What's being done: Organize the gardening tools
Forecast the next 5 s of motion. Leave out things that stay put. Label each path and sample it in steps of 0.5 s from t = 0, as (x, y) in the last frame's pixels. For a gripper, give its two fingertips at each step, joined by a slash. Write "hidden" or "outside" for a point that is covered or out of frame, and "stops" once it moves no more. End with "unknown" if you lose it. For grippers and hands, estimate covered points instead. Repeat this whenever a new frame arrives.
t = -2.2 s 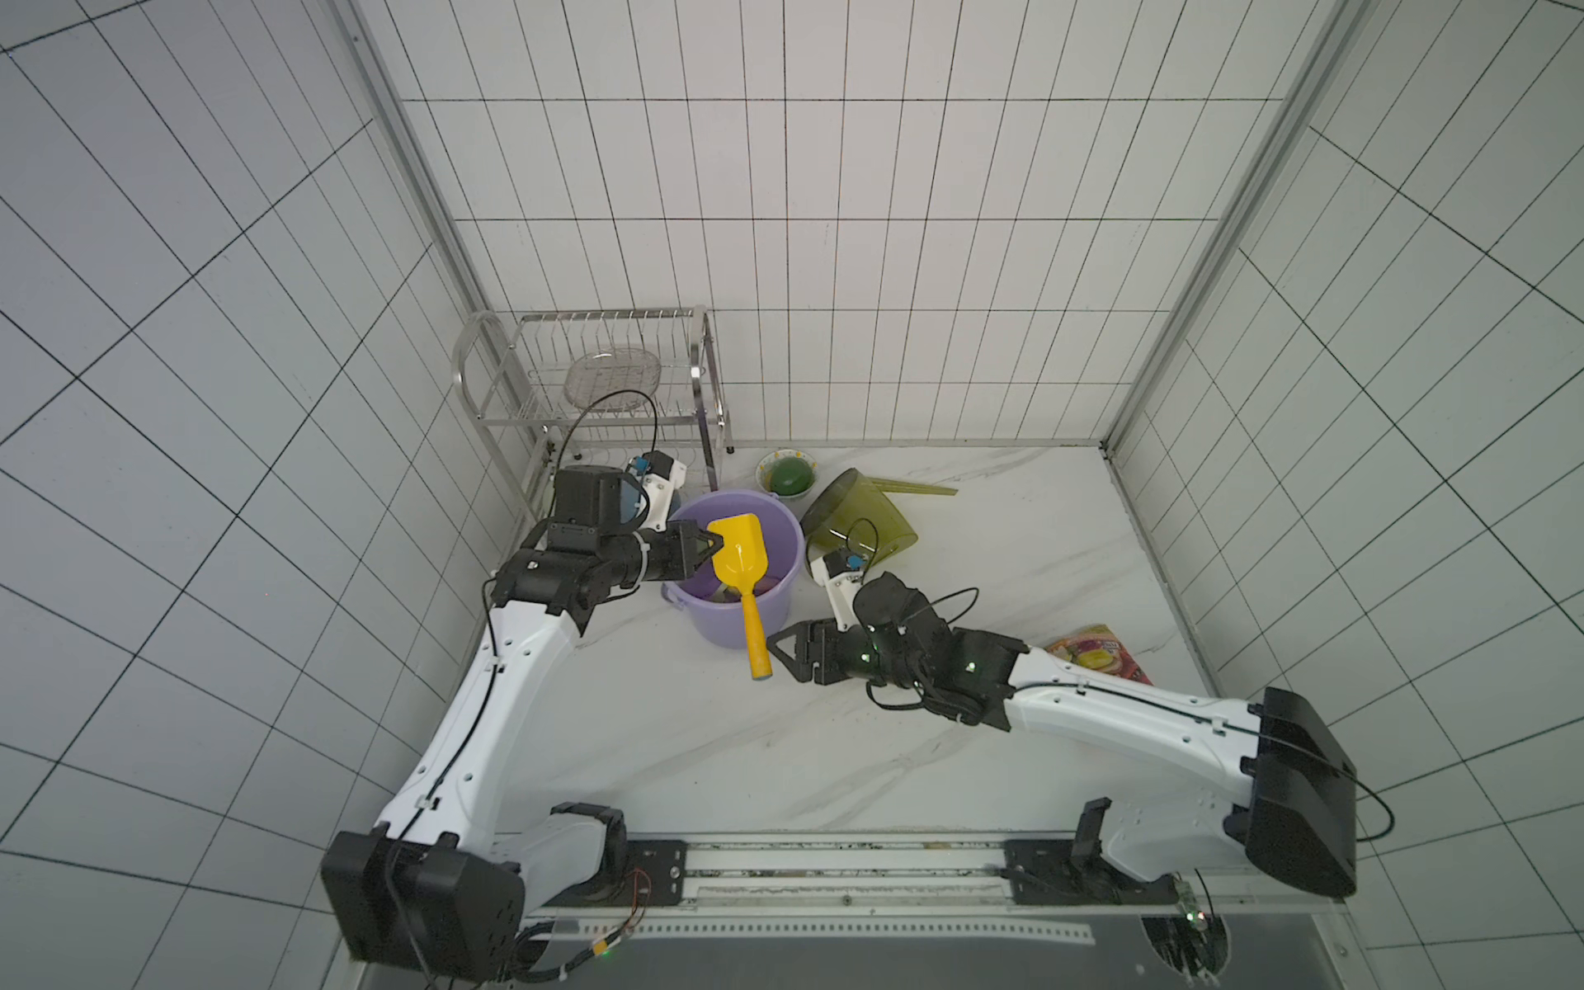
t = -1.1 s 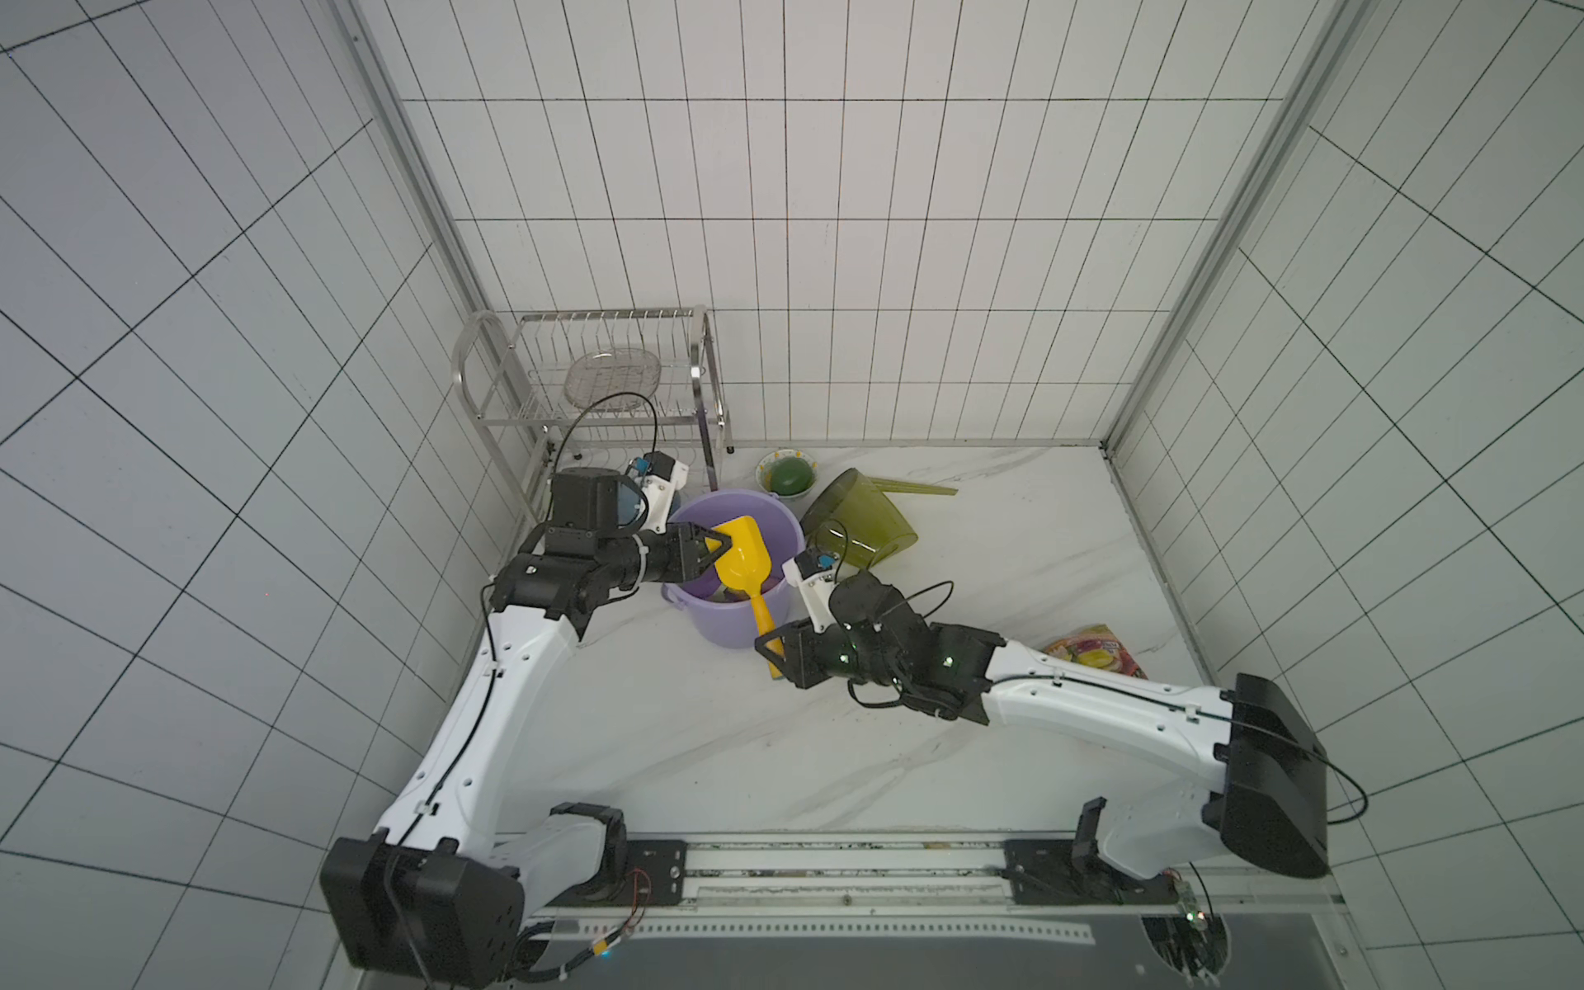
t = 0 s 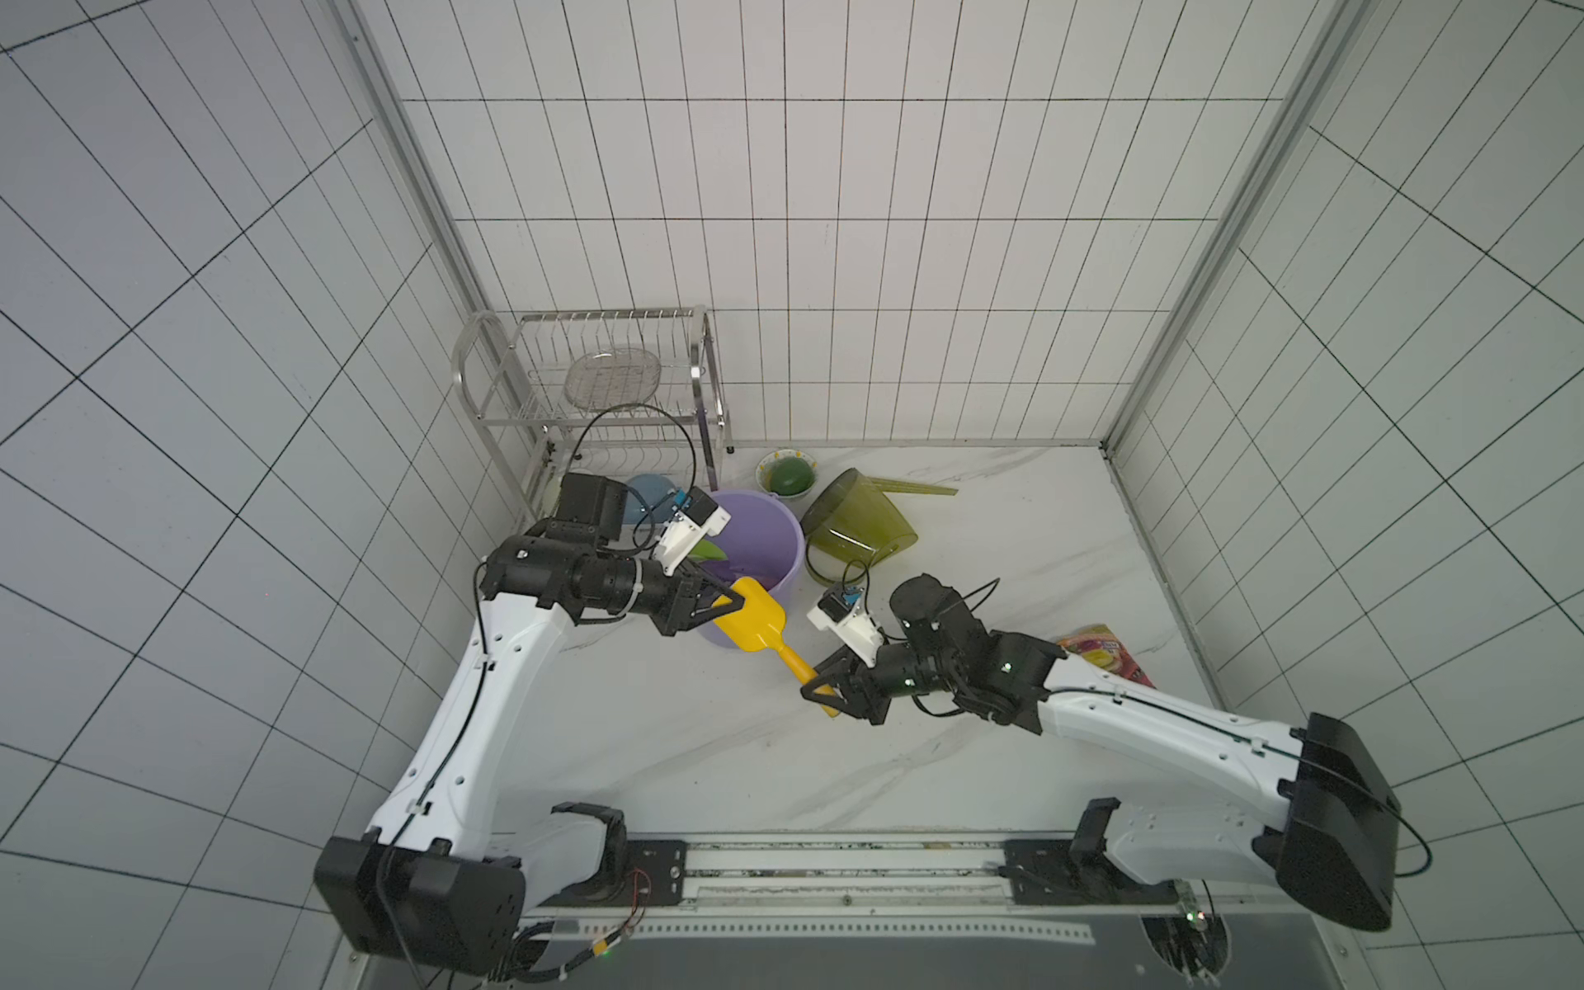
yellow plastic shovel: (767, 631) (767, 629) (740, 557) (703, 505) (724, 537) (734, 560) (729, 568) (718, 579) stops
robot's left gripper: (735, 596)/(742, 603) (736, 594)/(738, 595) (702, 536)/(703, 536) (660, 492)/(661, 492) (688, 518)/(690, 518) (707, 536)/(708, 537) (703, 542)/(709, 543) (685, 538)/(703, 542) (637, 529)/(659, 529) stops
robot's right gripper: (803, 692)/(809, 680) (803, 688)/(811, 675) (829, 643)/(857, 622) (846, 633)/(878, 618) (858, 624)/(891, 614) (876, 620)/(909, 623) (882, 602)/(912, 621) (862, 586)/(887, 610) (842, 562)/(858, 585) (841, 554)/(850, 572) (839, 552)/(843, 576)

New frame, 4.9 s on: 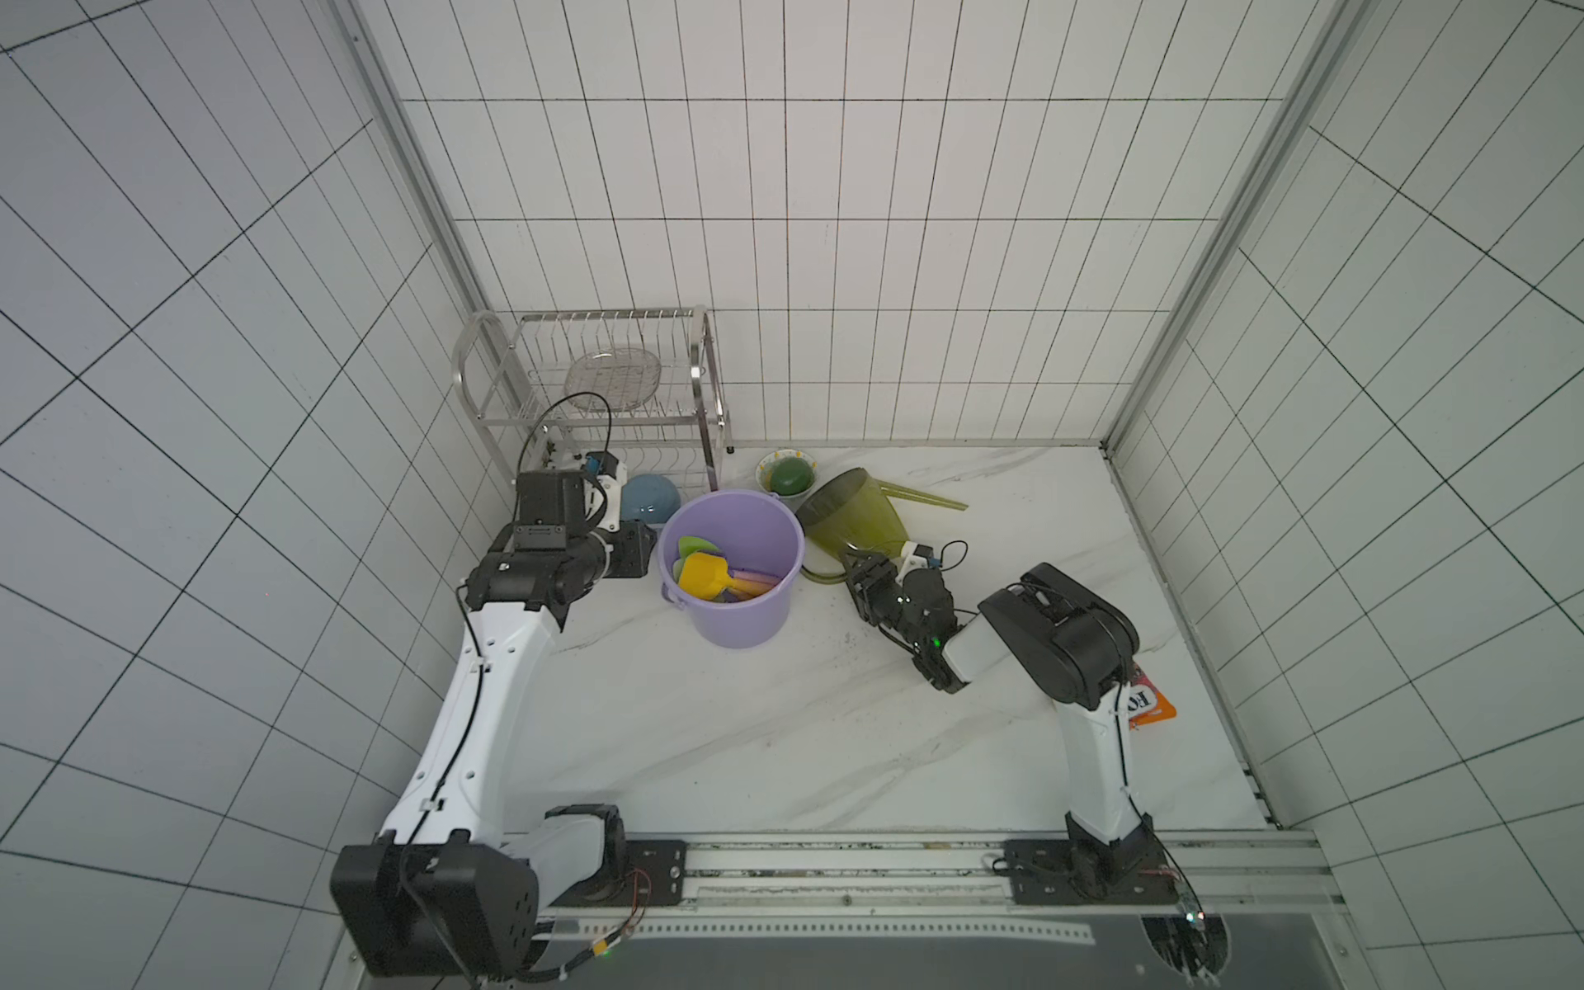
green watering can: (856, 520) (856, 522) (856, 520) (864, 524) (862, 507) (871, 538) (877, 548) (857, 538) stops
robot's right gripper: (841, 551)/(846, 575) (827, 556)/(829, 582) (831, 552)/(829, 571) (840, 566)/(841, 578) (850, 563)/(856, 574) (914, 575)/(927, 579) (950, 564)/(963, 562) (929, 534)/(939, 528) (918, 531)/(923, 527) stops

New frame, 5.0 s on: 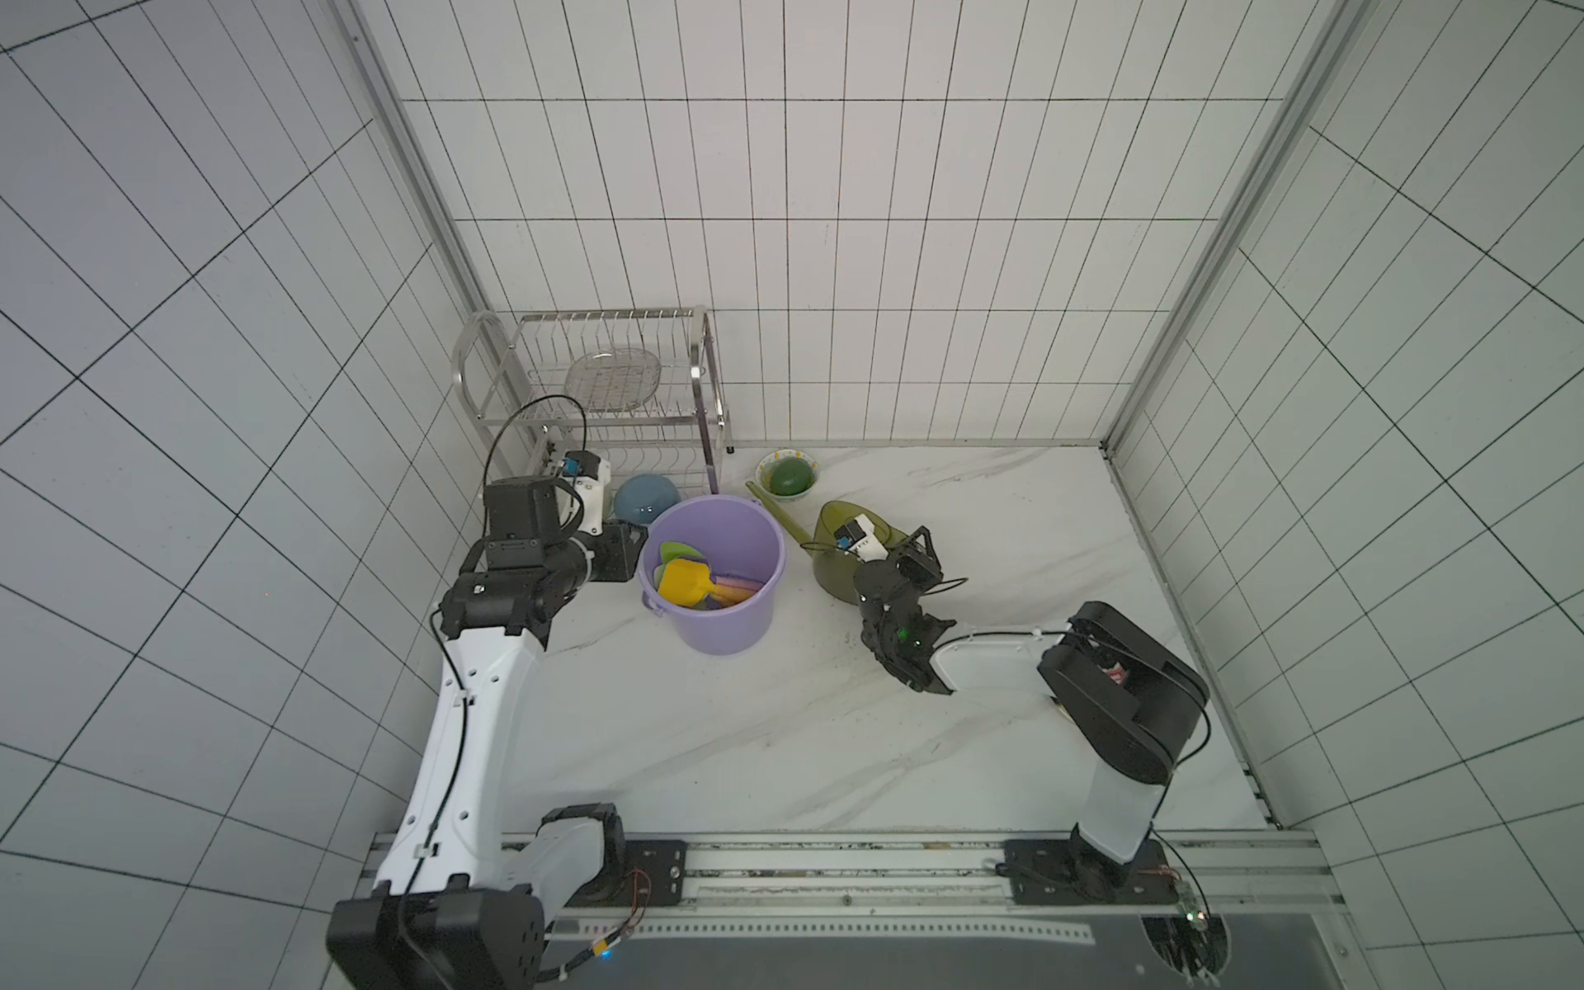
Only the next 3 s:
robot's left gripper: (622, 533)/(644, 533) (620, 533)/(643, 532) (604, 531)/(628, 530) (568, 549)/(594, 547) (565, 608)/(610, 603) (613, 582)/(668, 587) (615, 572)/(670, 575)
robot's right gripper: (911, 540)/(924, 530) (897, 553)/(921, 537) (904, 554)/(955, 533) (955, 551)/(1019, 543) (1031, 561)/(1093, 577) (1038, 576)/(1098, 593) (1042, 561)/(1103, 575)

